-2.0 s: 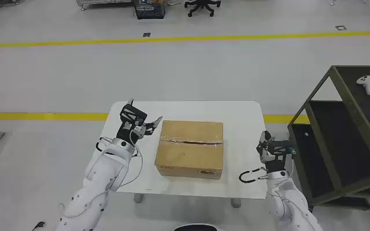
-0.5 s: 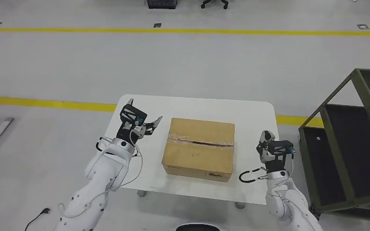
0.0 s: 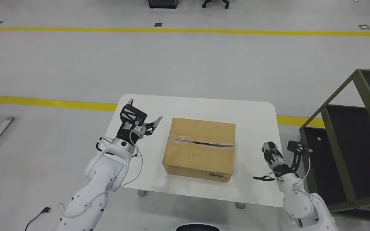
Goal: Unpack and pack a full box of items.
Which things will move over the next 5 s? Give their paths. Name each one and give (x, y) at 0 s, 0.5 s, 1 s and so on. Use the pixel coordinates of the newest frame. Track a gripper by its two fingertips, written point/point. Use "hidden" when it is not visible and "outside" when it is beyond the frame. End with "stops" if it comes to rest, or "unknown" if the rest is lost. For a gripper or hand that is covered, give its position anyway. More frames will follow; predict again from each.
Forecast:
clear packing tape strip: (201, 143) (201, 143) (201, 143) (201, 143) (201, 143) (199, 143) (197, 143) (196, 142) (195, 141) (194, 140) (192, 139)
robot's left gripper: (129, 99)/(163, 118) (129, 99)/(163, 118) (129, 99)/(163, 118) (129, 99)/(163, 118) (129, 99)/(163, 118) (129, 99)/(163, 118) (129, 99)/(163, 118) (129, 99)/(163, 118) (129, 99)/(163, 118) (129, 99)/(163, 118) (155, 116)/(182, 141)
robot's right gripper: (263, 143)/(264, 143) (253, 146)/(261, 150) (244, 142)/(249, 148) (237, 134)/(240, 141) (231, 135)/(236, 140) (224, 141)/(231, 144) (224, 146)/(224, 146) (221, 140)/(221, 140) (215, 136)/(215, 136) (216, 136)/(216, 136) (207, 131)/(207, 131)

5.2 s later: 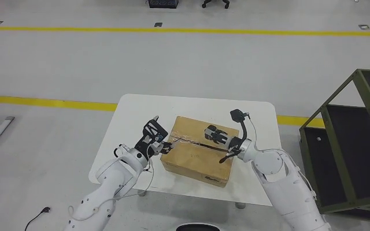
clear packing tape strip: (190, 138) (190, 138) (191, 138) (189, 137) (188, 136) (188, 135) (188, 136) (188, 136) (184, 134) (178, 131) (171, 129)
robot's left gripper: (155, 116)/(181, 141) (166, 133)/(192, 153) (172, 136)/(197, 157) (183, 140)/(207, 157) (183, 139)/(208, 155) (183, 137)/(208, 149) (192, 136)/(201, 140) (196, 137)/(196, 137) (192, 135)/(193, 135) (178, 125)/(180, 125) (165, 122)/(165, 122)
robot's right gripper: (204, 130)/(204, 130) (205, 130)/(205, 130) (206, 130)/(206, 131) (203, 131)/(203, 131) (201, 129)/(201, 129) (200, 128)/(200, 128) (200, 129)/(200, 129) (202, 121)/(211, 125) (218, 116)/(223, 126) (216, 132)/(216, 132) (210, 140)/(210, 140)

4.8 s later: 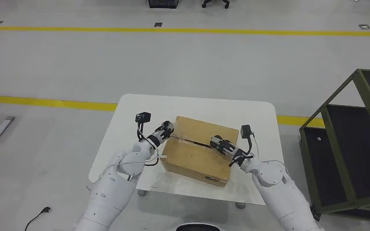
clear packing tape strip: (174, 129) (164, 128) (157, 128) (156, 131) (154, 134) (153, 137) (152, 136) (151, 136) (153, 138) (157, 145) hidden
robot's left gripper: (172, 124)/(173, 124) (156, 121)/(157, 121) (143, 119)/(143, 119) (134, 126)/(144, 123) (115, 136)/(140, 131) (107, 129)/(136, 134) (116, 124)/(144, 136) (110, 124)/(137, 135) (108, 123)/(135, 139) (143, 115)/(170, 135) (150, 116)/(176, 138)
robot's right gripper: (210, 138)/(210, 138) (209, 142)/(209, 143) (210, 143)/(210, 143) (211, 142)/(211, 142) (212, 142)/(212, 142) (211, 141)/(211, 141) (202, 146)/(202, 146) (208, 142)/(208, 142) (210, 138)/(210, 138) (233, 128)/(234, 128) (264, 140)/(264, 140)

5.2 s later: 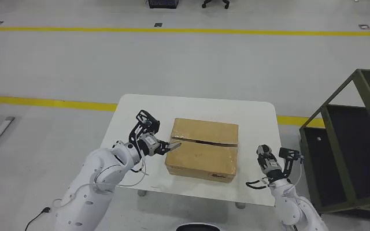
brown cardboard box: (202, 150) (202, 150) (202, 150) (201, 149) (201, 148) (202, 151) (203, 158) stops
robot's left gripper: (157, 123)/(181, 145) (180, 125)/(201, 153) (189, 125)/(207, 155) (195, 122)/(206, 152) (194, 119)/(199, 138) (199, 128)/(200, 129) (198, 130)/(199, 133) (187, 95)/(200, 123) (184, 97)/(197, 123) (185, 94)/(199, 120) (179, 94)/(196, 119)
robot's right gripper: (258, 146)/(258, 146) (256, 147)/(256, 147) (253, 146)/(253, 146) (256, 145)/(256, 145) (256, 144)/(256, 144) (259, 143)/(259, 143) (264, 139)/(264, 139) (265, 140)/(265, 140) (263, 140)/(263, 140) (258, 127)/(259, 127) (235, 120)/(235, 120)

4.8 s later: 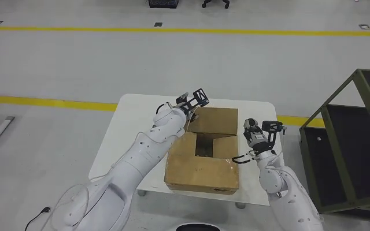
brown cardboard box: (202, 159) (202, 159) (202, 159) (202, 159) (202, 159) (202, 159) (202, 159) (202, 159) (203, 160) (204, 162) (202, 168)
robot's left gripper: (182, 93)/(198, 118) (175, 101)/(194, 128) (184, 111)/(202, 142) (184, 111)/(202, 142) (198, 127)/(211, 159) (203, 132)/(216, 161) (207, 142)/(222, 166) (206, 147)/(220, 169) (213, 154)/(225, 176) (212, 158)/(223, 181) (214, 168)/(215, 171)
robot's right gripper: (245, 120)/(245, 120) (227, 120)/(227, 120) (241, 115)/(241, 115) (282, 136)/(282, 136) (277, 142)/(277, 142) (267, 146)/(267, 146) (254, 156)/(255, 156) (246, 161)/(247, 161) (242, 161)/(242, 161) (242, 160)/(242, 160) (242, 157)/(242, 157)

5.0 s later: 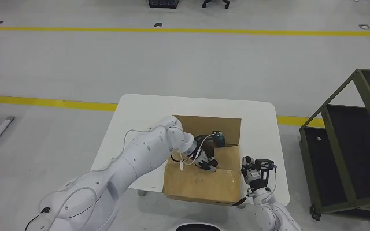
brown cardboard box: (202, 168) (202, 161) (202, 156) (202, 153) (202, 154) (201, 154) (201, 154) (201, 155) (201, 155) (202, 157) (203, 158)
robot's left gripper: (214, 168)/(215, 171) (212, 159)/(212, 159) (215, 151)/(215, 151) (220, 150)/(221, 150) (225, 154)/(228, 164) (226, 154)/(233, 181) (229, 173)/(234, 202) (227, 185)/(232, 215) (223, 177)/(227, 206) (211, 157)/(217, 182) (211, 147)/(220, 171)
robot's right gripper: (242, 157)/(242, 157) (247, 149)/(247, 149) (256, 144)/(256, 144) (254, 161)/(254, 161) (242, 163)/(243, 163) (241, 162)/(242, 162) (253, 154)/(253, 155) (247, 148)/(248, 148) (236, 163)/(236, 163) (234, 166)/(234, 166) (256, 151)/(256, 151)

